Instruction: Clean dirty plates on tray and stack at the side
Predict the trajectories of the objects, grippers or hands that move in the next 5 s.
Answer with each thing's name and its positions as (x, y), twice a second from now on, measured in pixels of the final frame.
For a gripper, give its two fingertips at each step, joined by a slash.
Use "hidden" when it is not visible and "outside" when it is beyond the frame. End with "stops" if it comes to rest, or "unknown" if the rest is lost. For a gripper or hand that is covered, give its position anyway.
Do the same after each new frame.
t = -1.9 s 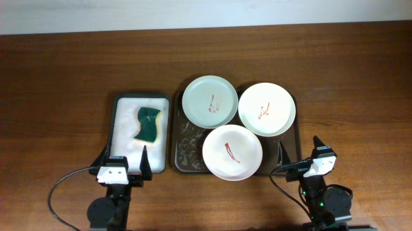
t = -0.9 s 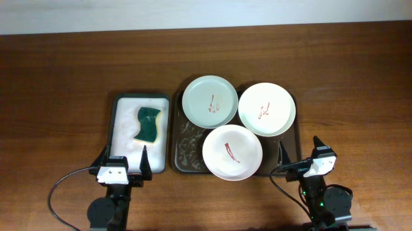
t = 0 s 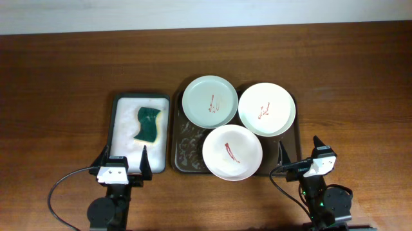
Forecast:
green and yellow sponge: (148, 124) (148, 124) (148, 124) (148, 124) (148, 124) (148, 124) (149, 126) (150, 130) (152, 134) (155, 135) (172, 134)
robot's left gripper: (109, 146)/(144, 147) (110, 147)/(145, 148) (110, 136)/(146, 139) (114, 135)/(149, 137) (114, 136)/(149, 139) (127, 116)/(153, 117) (148, 127)/(153, 127) (150, 131)/(150, 131) (153, 134)/(153, 134) (155, 134)/(155, 134) (163, 134)/(163, 134)
robot's right gripper: (280, 142)/(313, 138) (280, 142)/(313, 138) (281, 142)/(313, 138) (283, 142)/(316, 138) (275, 139)/(307, 135) (272, 138)/(303, 136) (270, 139)/(301, 136) (270, 147)/(280, 147) (258, 157)/(262, 157) (257, 157)/(257, 157) (255, 152)/(255, 152)

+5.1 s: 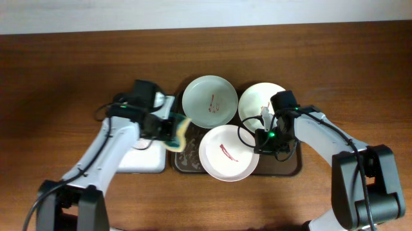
green and yellow sponge: (176, 133) (230, 141) (233, 149) (224, 142) (229, 146) (225, 141) (229, 143) (233, 147) (242, 155) (221, 148) (178, 138)
pale pink plate: (229, 153) (229, 153) (230, 152) (229, 153) (229, 152) (229, 152) (229, 153) (229, 153) (229, 154) (229, 151) (237, 141)
robot's left gripper: (176, 133)/(176, 133) (230, 141)/(230, 141) (225, 149)/(225, 149) (219, 140)/(219, 140) (233, 150)/(233, 150) (213, 138)/(213, 138) (235, 146)/(235, 146) (216, 147)/(216, 147) (238, 154)/(238, 154) (214, 146)/(214, 146) (176, 130)/(176, 130)
robot's right gripper: (255, 152)/(255, 152) (255, 152)/(255, 152) (254, 152)/(254, 152) (254, 152)/(254, 152) (254, 152)/(254, 152) (254, 152)/(255, 152) (255, 152)/(255, 152) (254, 152)/(254, 152) (255, 152)/(255, 152) (254, 153)/(254, 153) (270, 136)/(270, 136)

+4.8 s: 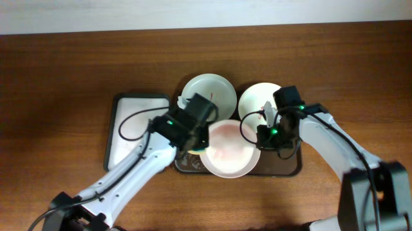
green and yellow sponge: (197, 139) (150, 137) (140, 137) (140, 137) (140, 137) (140, 137) (140, 137) (140, 137) (182, 130) (214, 133) (207, 133)
pale pink plate: (230, 149) (247, 130) (249, 117) (272, 108) (312, 111) (328, 115) stops
pale grey-green plate: (209, 100) (209, 100) (209, 100) (209, 100) (209, 100) (209, 100) (209, 100) (206, 126) (208, 140) (210, 144) (209, 145)
robot's left gripper: (196, 136)/(196, 136) (147, 129)/(147, 129) (140, 136)/(140, 136) (140, 136)/(140, 136) (140, 136)/(140, 136) (140, 136)/(140, 136) (140, 135)/(140, 135) (140, 135)/(140, 135) (175, 125)/(175, 125) (213, 134)/(213, 134) (205, 140)/(205, 140)
robot's right gripper: (258, 146)/(258, 146) (284, 124)/(284, 124) (277, 111)/(277, 111) (282, 110)/(282, 110) (355, 135)/(355, 135) (311, 110)/(319, 115) (225, 116)/(233, 117) (227, 126)/(229, 127) (236, 142)/(236, 142) stops

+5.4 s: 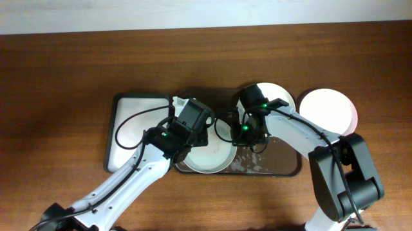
green and yellow sponge: (200, 132) (209, 138) (215, 142) (221, 146) (189, 138) (156, 128) (145, 130) (145, 130) (145, 130) (145, 130) (160, 126)
pale grey-green plate: (208, 146) (208, 146) (208, 146) (209, 146) (213, 139) (228, 126) (241, 113) (262, 104) (312, 112) (329, 114) (329, 114)
cream white plate: (267, 109) (267, 109) (267, 109) (267, 109) (267, 109) (267, 109) (267, 109) (267, 109) (267, 109) (267, 109) (240, 128)
robot's left gripper: (195, 129)/(195, 129) (215, 140)/(215, 140) (192, 138)/(192, 138) (219, 146)/(219, 146) (191, 137)/(191, 137) (144, 124)/(144, 124) (143, 130)/(143, 130) (143, 130)/(143, 130) (143, 130)/(143, 130) (143, 130)/(143, 130) (148, 129)/(148, 129)
robot's right gripper: (235, 143)/(235, 143) (236, 143)/(236, 143) (235, 143)/(235, 143) (235, 143)/(235, 143) (236, 143)/(236, 143) (263, 117)/(263, 117) (265, 105)/(265, 105) (294, 99)/(294, 99) (356, 116)/(362, 120) (284, 121)/(294, 124) (272, 134)/(272, 134)

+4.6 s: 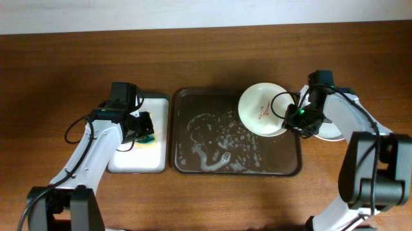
green and yellow sponge: (145, 130) (164, 125) (226, 135) (217, 134) (223, 136) (216, 134) (188, 130) (156, 129) (149, 130) (151, 129) (152, 126)
cream white plate: (267, 109) (233, 133) (224, 139) (223, 140) (223, 140) (223, 140) (232, 130) (247, 113) (270, 99) (320, 108) (331, 113)
robot's left gripper: (143, 130)/(143, 130) (159, 126)/(159, 126) (226, 134)/(226, 134) (214, 137)/(214, 137) (222, 131)/(222, 131) (216, 134)/(216, 134) (174, 128)/(174, 128) (148, 126)/(148, 126) (150, 131)/(150, 131) (140, 126)/(160, 126) (121, 143)/(152, 135)
robot's right gripper: (282, 127)/(291, 130) (261, 137)/(261, 137) (250, 141)/(250, 141) (250, 141)/(250, 141) (249, 142)/(249, 142) (249, 142)/(249, 142) (256, 134)/(256, 134) (279, 107)/(279, 107) (286, 98)/(287, 98) (359, 119)/(359, 120) (285, 125)/(313, 133)

